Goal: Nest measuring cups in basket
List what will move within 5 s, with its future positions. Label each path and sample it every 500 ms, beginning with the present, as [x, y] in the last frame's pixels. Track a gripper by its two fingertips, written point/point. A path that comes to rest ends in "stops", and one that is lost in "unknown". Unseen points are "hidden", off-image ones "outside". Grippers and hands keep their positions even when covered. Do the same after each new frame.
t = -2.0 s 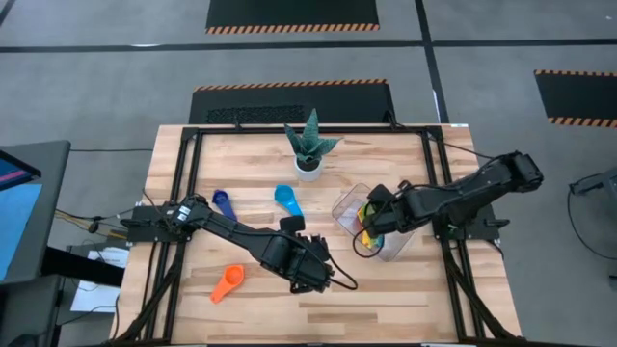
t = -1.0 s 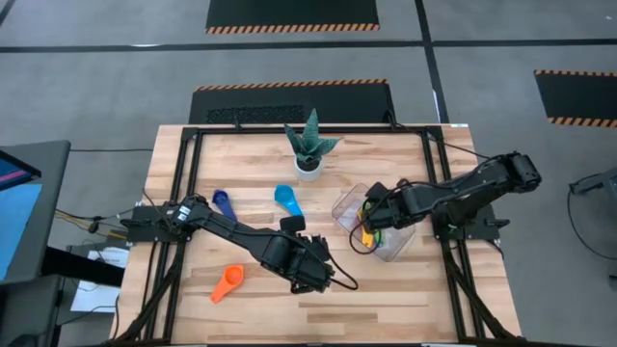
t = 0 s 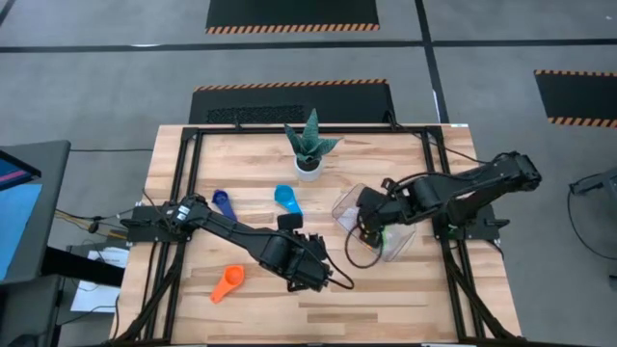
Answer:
light blue measuring cup: [287, 200] [287, 200] [287, 200] [287, 200] [287, 200] [287, 200] [297, 206] [309, 214] [321, 221] [357, 205] [379, 212]
robot's left gripper: [302, 246]/[302, 249] [274, 218]/[275, 221] [286, 209]/[286, 212] [283, 197]/[282, 200] [283, 195]/[281, 203] [279, 198]/[276, 206] [280, 201]/[278, 210] [280, 209]/[279, 209] [316, 231]/[316, 231] [354, 207]/[354, 207] [382, 218]/[382, 218]
robot's right gripper: [362, 219]/[365, 212] [386, 253]/[389, 245] [386, 260]/[389, 252] [384, 261]/[387, 253] [384, 261]/[387, 253] [384, 261]/[387, 253] [384, 261]/[387, 253] [384, 261]/[387, 253] [387, 267]/[389, 258] [400, 304]/[395, 293] [402, 310]/[397, 298]

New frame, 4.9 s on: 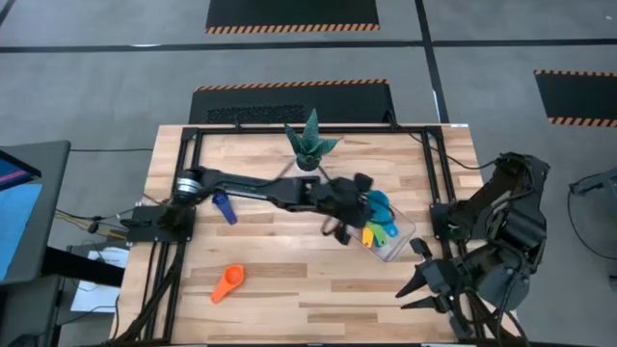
light blue measuring cup: [380, 210] [378, 218] [373, 218] [372, 218] [373, 221] [373, 222] stops
robot's left gripper: [377, 215]/[377, 215] [374, 213]/[374, 213] [364, 215]/[364, 215] [366, 216]/[364, 217] [366, 220]/[365, 221] [369, 215]/[364, 221] [362, 214]/[355, 220] [350, 222]/[346, 225] [345, 225]/[344, 225] [351, 233]/[351, 233] [355, 230]/[355, 230]
robot's right gripper: [402, 311]/[397, 299] [400, 313]/[396, 301] [395, 322]/[391, 310] stops

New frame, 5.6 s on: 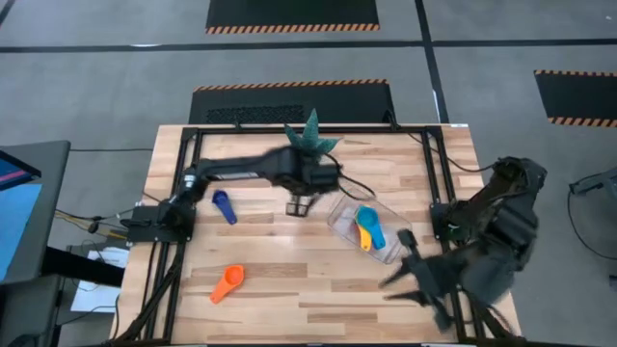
robot's left gripper: [306, 184]/[306, 184] [264, 175]/[264, 175] [243, 182]/[243, 182] [245, 197]/[245, 197] [251, 198]/[251, 198] [254, 199]/[254, 199] [254, 198]/[254, 198] [256, 198]/[256, 198] stops
robot's right gripper: [381, 297]/[377, 285] [348, 230]/[352, 223] [350, 218]/[350, 217] [349, 225]/[349, 225] [349, 235]/[350, 235] [352, 240]/[352, 239] [350, 243]/[351, 242] [371, 231]/[371, 231] [369, 244]/[369, 244] [366, 254]/[367, 253] [377, 244]/[377, 244]

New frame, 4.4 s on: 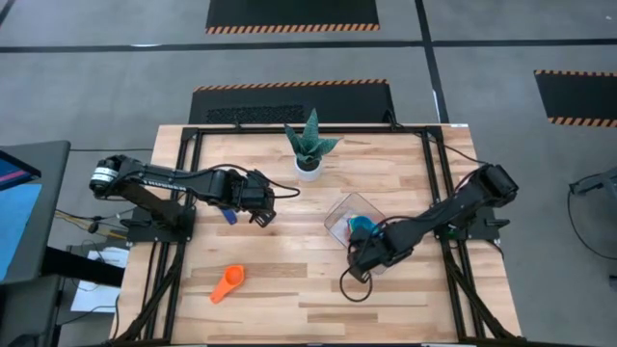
orange measuring cup: [228, 281] [228, 281] [228, 281] [228, 281] [228, 281] [228, 281] [228, 281] [228, 281] [228, 281] [235, 280] [275, 280]
robot's left gripper: [259, 198]/[259, 198] [259, 198]/[259, 198] [260, 199]/[260, 199] [263, 199]/[263, 199] [263, 202]/[263, 202] [251, 197]/[251, 197] [241, 242]/[245, 249] [244, 264]/[243, 275] [239, 263]/[234, 271] [238, 267]/[238, 268] [276, 264]/[276, 264]
robot's right gripper: [365, 254]/[365, 254] [374, 246]/[374, 245] [381, 239]/[381, 238] [370, 231]/[371, 231] [358, 247]/[359, 246] [383, 281]/[383, 279] [408, 307]/[408, 305] [420, 314]/[420, 312] stops

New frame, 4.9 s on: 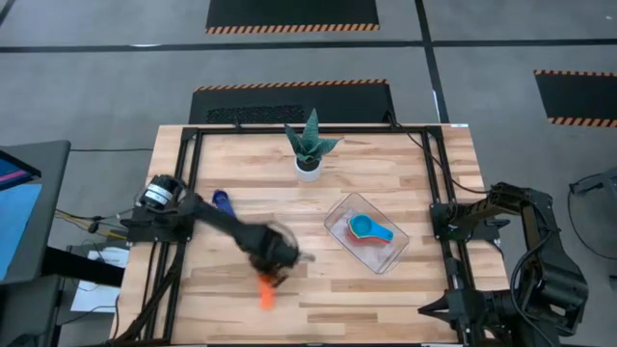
orange measuring cup: [267, 284] [306, 262] [314, 257] [310, 254] stops
robot's left gripper: [262, 268]/[262, 268] [305, 248]/[307, 248] [304, 246]/[309, 249] [296, 238]/[301, 242] [310, 228]/[310, 236] [311, 227]/[310, 234] [284, 223]/[286, 229] [230, 201]/[233, 207] [215, 205]/[220, 211] [214, 203]/[219, 208] [217, 200]/[222, 205]
robot's right gripper: [418, 313]/[418, 311] [415, 310]/[415, 309] [415, 310]/[415, 308] [416, 310]/[415, 308] [416, 309]/[415, 307] [414, 308]/[414, 306] [375, 267]/[375, 265] [319, 252]/[319, 251] [299, 255]/[299, 253] [287, 252]/[287, 250] [295, 270]/[294, 265]

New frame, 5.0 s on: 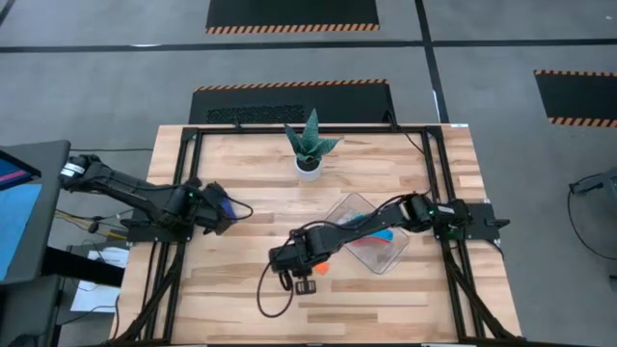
orange measuring cup: [308, 254] [308, 254] [308, 254] [308, 255] [308, 260] [309, 263] stops
robot's right gripper: [295, 270]/[294, 265] [297, 264]/[297, 255] [300, 255]/[301, 247] [300, 258]/[301, 250] [300, 263]/[302, 252] [301, 268]/[303, 253] [300, 268]/[303, 254] stops

